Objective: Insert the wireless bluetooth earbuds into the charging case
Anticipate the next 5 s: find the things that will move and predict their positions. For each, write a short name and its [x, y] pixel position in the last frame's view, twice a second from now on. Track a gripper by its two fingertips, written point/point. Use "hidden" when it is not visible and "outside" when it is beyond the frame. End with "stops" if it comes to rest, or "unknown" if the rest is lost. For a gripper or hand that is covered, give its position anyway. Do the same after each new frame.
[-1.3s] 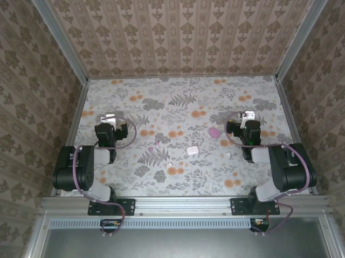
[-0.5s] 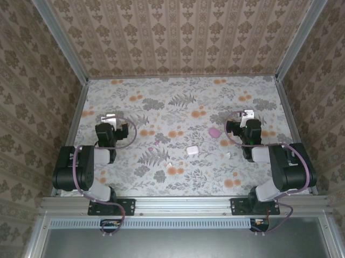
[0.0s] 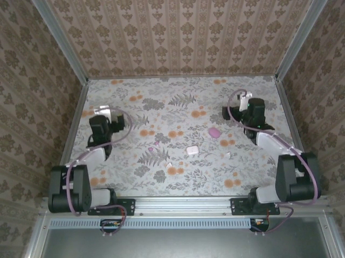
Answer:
robot's left gripper: [99, 118]/[118, 116] [117, 115]/[133, 113] [128, 123]/[143, 121] [125, 128]/[141, 125] [123, 127]/[140, 125] [125, 128]/[141, 125] [157, 117]/[167, 119] [182, 120]/[188, 123] [186, 125]/[189, 127] [187, 125]/[190, 127] [188, 125]/[190, 127]
robot's right gripper: [225, 108]/[244, 106] [209, 130]/[217, 120] [199, 149]/[201, 139] [195, 156]/[195, 145] [193, 155]/[192, 146] [193, 153]/[193, 146] [190, 133]/[191, 124] [191, 129]/[192, 120] stops

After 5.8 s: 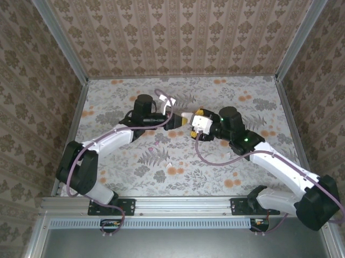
robot's left gripper: [185, 120]/[186, 121] [179, 116]/[180, 119] [182, 118]/[183, 121] [183, 117]/[184, 120] [183, 117]/[184, 120] [183, 119]/[185, 122] stops
robot's right gripper: [191, 130]/[196, 115] [200, 105]/[212, 97] [189, 114]/[197, 108] [189, 118]/[196, 111] [189, 117]/[196, 111] [189, 115]/[197, 109] [193, 110]/[204, 104] [234, 124]/[242, 129] [223, 145]/[232, 146] [223, 150]/[232, 151] [223, 154]/[231, 155]

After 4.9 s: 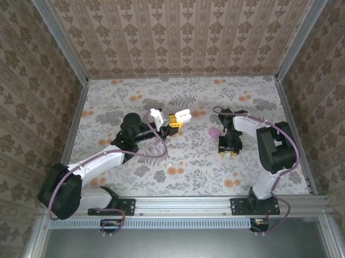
white earbud: [229, 155] [228, 155] [228, 155] [228, 154] [229, 146] hidden hidden hidden hidden hidden hidden
robot's left gripper: [181, 120]/[183, 123] [181, 120]/[182, 124] [181, 120]/[182, 124] [181, 120]/[182, 124] [181, 121]/[183, 124] [184, 124]/[186, 128] [188, 124]/[189, 127] [188, 121]/[190, 124] stops
robot's right gripper: [223, 154]/[231, 155] [224, 154]/[230, 155] [224, 154]/[230, 155] [225, 154]/[230, 154] [225, 145]/[230, 145] [217, 125]/[222, 125] [208, 113]/[213, 112] [198, 111]/[203, 109] [194, 113]/[199, 111] [192, 114]/[197, 112] [192, 116]/[197, 113]

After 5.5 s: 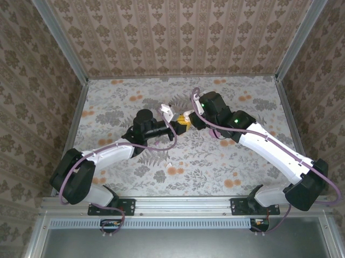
white charging case: [190, 117] [190, 117] [190, 116] [190, 116] [190, 115] [188, 113] [165, 111] [151, 114] [149, 117] [149, 117] [145, 117]
white earbud: hidden hidden hidden hidden hidden [192, 113] [168, 111] [155, 113] [153, 116] [152, 116] [148, 115]
robot's left gripper: [189, 120]/[190, 123] [189, 120]/[190, 123] [189, 120]/[190, 123] [189, 119]/[190, 122] [189, 119]/[190, 122] [186, 117]/[188, 120] [160, 114]/[163, 117] [149, 120]/[152, 122] [147, 122]/[150, 125] stops
robot's right gripper: [193, 116]/[198, 113] [192, 116]/[199, 113] [191, 117]/[199, 113] [188, 117]/[199, 113] [190, 112]/[202, 109] [204, 108]/[215, 109] [195, 131]/[203, 132] [167, 162]/[177, 162] [164, 167]/[173, 168] [161, 165]/[171, 166] [160, 163]/[168, 163]

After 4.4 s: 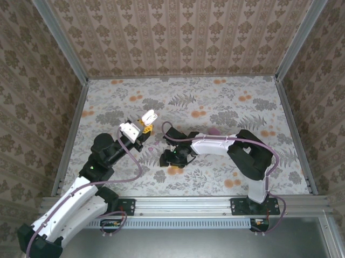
white charging case: [149, 117] [145, 117] [141, 116] [140, 116] [141, 116] [142, 116] [143, 116] stops
white earbud: [153, 116] [149, 115] [145, 115] [143, 114] [144, 114] [146, 114] [147, 114] stops
white earbud: hidden hidden hidden [170, 163] [178, 160] [187, 157] stops
robot's left gripper: [148, 122]/[151, 125] [148, 122]/[151, 125] [141, 121]/[144, 124] [138, 121]/[141, 123] [138, 121]/[142, 123] [141, 121]/[144, 123] [142, 121]/[145, 123] stops
robot's right gripper: [163, 166]/[172, 167] [159, 163]/[168, 163] [162, 162]/[169, 162] [162, 162]/[168, 162] [165, 161]/[170, 160] [186, 155]/[192, 153] stops

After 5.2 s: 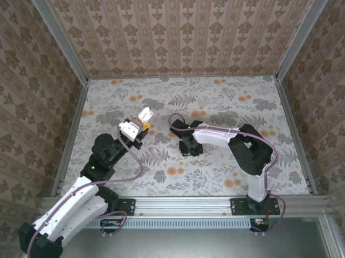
white charging case: [146, 115] [151, 116] [169, 116] [180, 114] [181, 111] stops
white earbud: [149, 113] [155, 115] [173, 115] [182, 115] hidden hidden hidden hidden hidden hidden hidden
robot's left gripper: [144, 120]/[147, 122] [148, 120]/[151, 123] [167, 120]/[169, 123] [178, 118]/[180, 121] [181, 115]/[183, 117] stops
robot's right gripper: [188, 154]/[193, 154] [188, 144]/[194, 144] [192, 119]/[198, 119] [187, 107]/[193, 107] [182, 108]/[188, 108] [180, 108]/[185, 108] [179, 108]/[184, 108] [179, 110]/[184, 110] [181, 111]/[186, 111] stops

